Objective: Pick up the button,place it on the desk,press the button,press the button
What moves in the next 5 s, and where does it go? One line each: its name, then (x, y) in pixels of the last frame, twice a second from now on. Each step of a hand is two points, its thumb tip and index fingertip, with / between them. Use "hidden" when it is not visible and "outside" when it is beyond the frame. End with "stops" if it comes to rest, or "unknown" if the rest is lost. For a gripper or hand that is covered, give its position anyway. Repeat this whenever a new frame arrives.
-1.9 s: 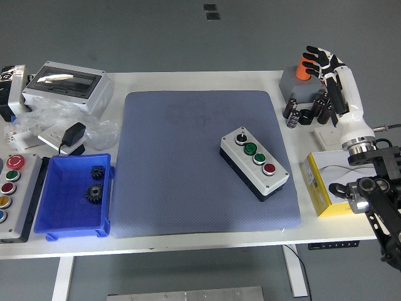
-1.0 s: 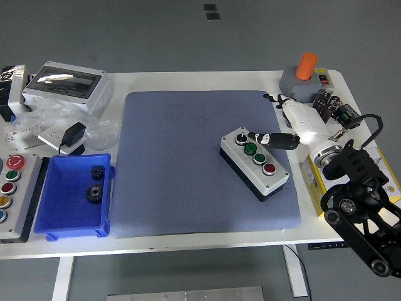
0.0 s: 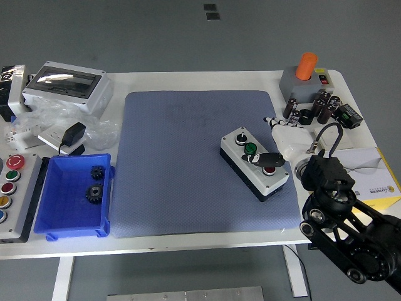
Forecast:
grey four-button control box: (254, 164) (254, 164) (254, 164) (254, 164) (254, 163) (243, 161) (217, 157) (199, 172) (204, 171) stops
white and black robot hand: (242, 157)/(264, 119) (230, 164)/(250, 127) (227, 165)/(248, 129) (229, 170)/(247, 129) (229, 167)/(247, 131) (221, 165)/(233, 131) (200, 169)/(199, 129) (186, 189)/(174, 150) (190, 186)/(180, 149) (192, 184)/(182, 148) (197, 183)/(183, 141)

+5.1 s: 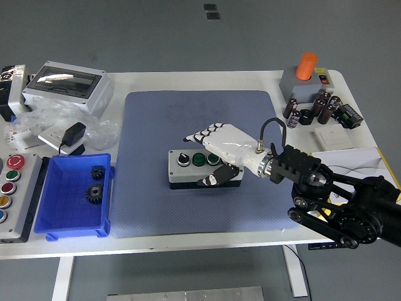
white and black robot hand: (198, 182)/(184, 140) (239, 152)/(232, 101) (231, 162)/(232, 133) (226, 170)/(229, 154) (225, 176)/(229, 158) (241, 149)/(244, 139) (276, 86)/(271, 85) (303, 30)/(288, 28) (305, 6)/(281, 8) (303, 2)/(282, 2) (300, 15)/(291, 5)

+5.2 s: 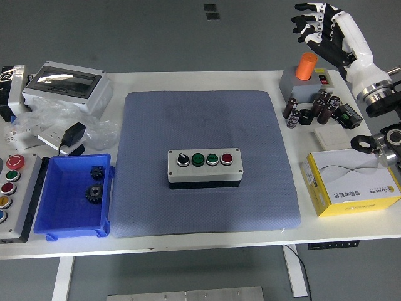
grey four-button control box: (205, 169) (205, 169) (205, 169) (205, 169) (205, 169) (205, 169) (250, 161) (256, 162) stops
white and black robot hand: (299, 21)/(296, 6) (291, 36)/(293, 15) (294, 32)/(285, 21) (283, 46)/(279, 31) (288, 67)/(290, 46) (321, 87)/(319, 65) (358, 75)/(361, 51) (377, 67)/(381, 43) (371, 67)/(374, 44) (329, 77)/(334, 58) (268, 110)/(280, 82)
human hand: outside outside outside outside outside (156, 121)/(150, 154) (241, 130)/(221, 151) (132, 60)/(122, 72) (9, 2)/(3, 4) outside outside

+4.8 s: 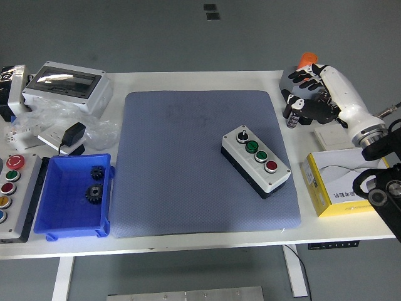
grey four-button control box: (256, 162) (256, 162) (256, 162) (256, 162) (256, 162) (256, 162) (256, 162) (256, 161) (248, 160) (220, 163) (185, 174)
white and black robot hand: (283, 92)/(289, 77) (246, 137)/(268, 91) (231, 145)/(254, 100) (228, 153)/(252, 111) (224, 163)/(245, 124) (229, 163)/(252, 126) (229, 166)/(251, 128) (232, 168)/(250, 131) (225, 165)/(239, 133) (199, 169)/(207, 138) (168, 187)/(165, 150)

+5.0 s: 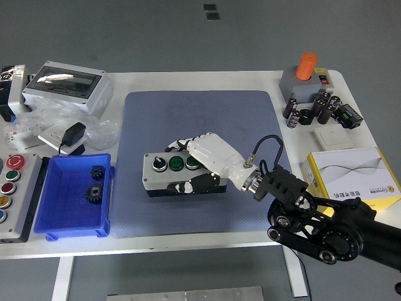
grey four-button control box: (185, 174) (196, 173) (198, 176) (200, 176) stops
white and black robot hand: (168, 187)/(165, 150) (179, 184)/(180, 151) (181, 187)/(182, 154) (184, 188)/(184, 155) (185, 187)/(183, 151) (187, 187)/(182, 148) (205, 162)/(200, 114) (241, 160)/(232, 115) (243, 165)/(230, 147) (237, 172)/(225, 161) (235, 173)/(221, 162)

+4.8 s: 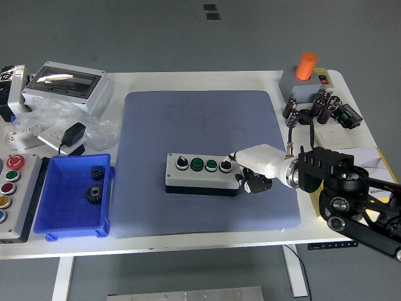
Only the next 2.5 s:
white and black robot hand: (237, 176)/(224, 165) (232, 167)/(217, 157) (251, 108)/(237, 95) (294, 93)/(302, 65) (322, 100)/(328, 71) (324, 102)/(331, 75)

